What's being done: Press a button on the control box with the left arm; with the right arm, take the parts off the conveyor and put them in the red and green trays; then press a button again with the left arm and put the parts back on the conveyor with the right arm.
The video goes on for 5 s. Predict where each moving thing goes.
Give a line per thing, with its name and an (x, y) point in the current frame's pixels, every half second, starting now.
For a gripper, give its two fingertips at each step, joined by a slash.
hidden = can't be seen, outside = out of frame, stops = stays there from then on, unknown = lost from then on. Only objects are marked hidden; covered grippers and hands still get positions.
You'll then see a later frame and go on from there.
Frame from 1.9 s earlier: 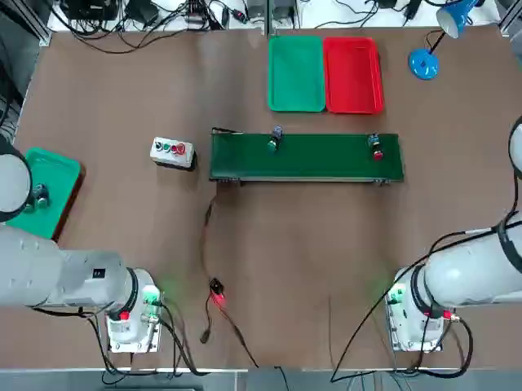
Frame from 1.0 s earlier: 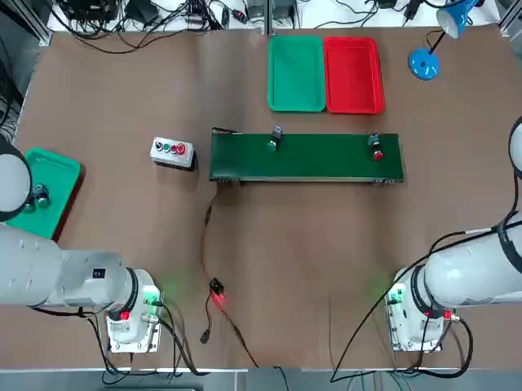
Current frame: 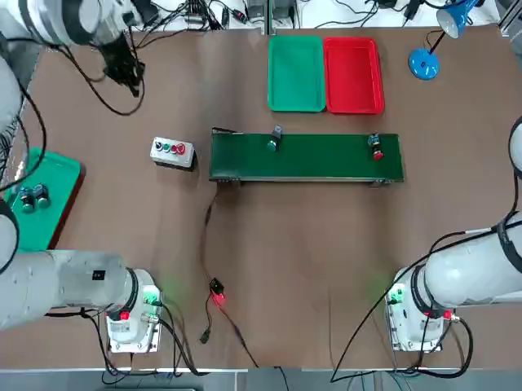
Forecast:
left gripper: (134, 96)/(138, 95) (149, 123)/(153, 122) (166, 134)/(170, 134) (168, 143)/(172, 142) (170, 146)/(174, 145) (171, 148)/(175, 147) (172, 148)/(176, 147) (171, 145)/(175, 144) (155, 95)/(162, 94) (101, 40)/(115, 39) outside

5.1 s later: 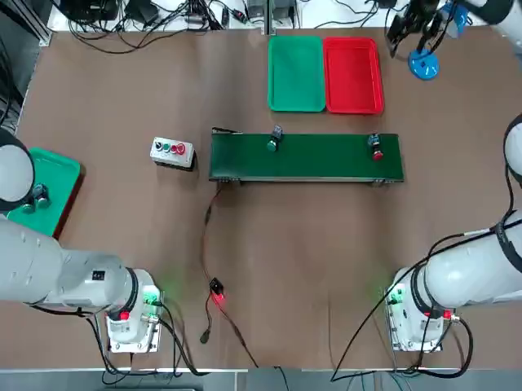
red push-button part: (376, 147) (376, 147) (376, 147) (376, 147) (376, 147) (376, 147) (376, 140) (373, 100) (366, 87) (362, 87) (359, 88)
right gripper: (392, 56)/(418, 54) (371, 107)/(394, 104) (368, 135)/(390, 132) (366, 138)/(387, 134) (368, 141)/(383, 138) (370, 146)/(381, 144) (371, 138)/(380, 136) (369, 99)/(377, 97) (362, 86)/(370, 85) (358, 86)/(366, 85) (355, 86)/(365, 85)

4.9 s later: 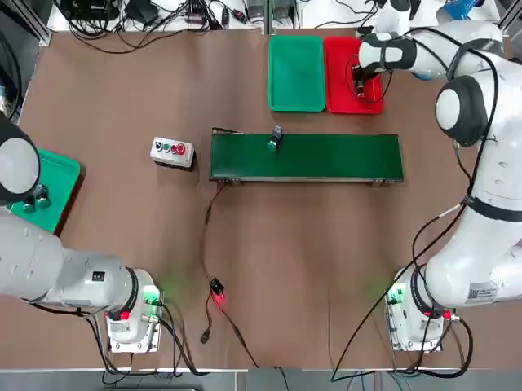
right gripper: (356, 87)/(364, 86) (352, 80)/(369, 79) (346, 69)/(368, 66) (325, 73)/(350, 73) (299, 97)/(325, 103) (277, 133)/(299, 142) (272, 134)/(290, 143) (272, 133)/(286, 139) (271, 135)/(283, 140) (271, 137)/(281, 140) (276, 133)/(285, 136)

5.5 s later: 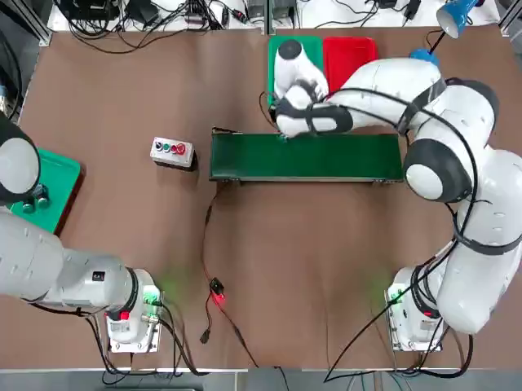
green push-button part: (285, 129) hidden hidden hidden hidden (305, 86) stops
left gripper: outside outside outside outside outside outside outside outside outside (105, 40)/(116, 39) (130, 71)/(135, 70)
right gripper: (281, 127)/(290, 130) (290, 109)/(299, 112) (298, 91)/(307, 93) (303, 80)/(313, 82) (305, 74)/(318, 77) (308, 68)/(324, 72) outside outside outside outside outside

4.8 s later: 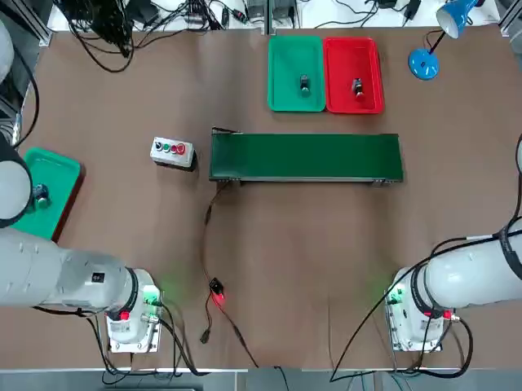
left gripper: (124, 57)/(129, 56) (139, 93)/(144, 92) (152, 124)/(156, 123) (159, 142)/(163, 141) (163, 146)/(167, 146) (164, 148)/(168, 147) (164, 148)/(168, 147) (146, 100)/(157, 99) (122, 50)/(143, 49) outside outside
right gripper: outside outside outside outside outside outside outside outside outside (391, 11)/(409, 18) (377, 31)/(397, 35)

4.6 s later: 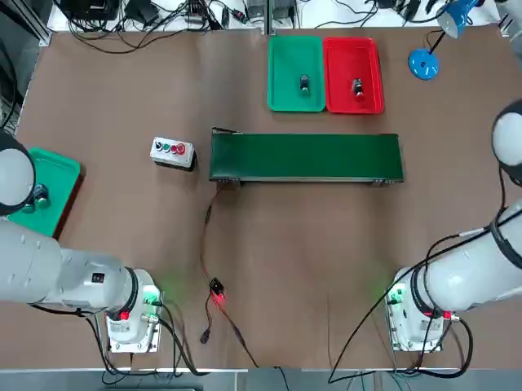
red push-button part: (358, 88) (358, 88) (358, 88) (358, 88) (358, 88) (359, 88) (359, 87) (369, 75) (379, 89) (383, 122) (383, 137)
right gripper: (391, 11)/(409, 18) (374, 36)/(394, 40) (358, 60)/(380, 61) (353, 77)/(374, 76) (351, 86)/(369, 85) (353, 88)/(364, 87) (354, 86)/(363, 85) (364, 74)/(373, 73) (374, 88)/(383, 86) (378, 121)/(387, 119) (378, 136)/(387, 134)

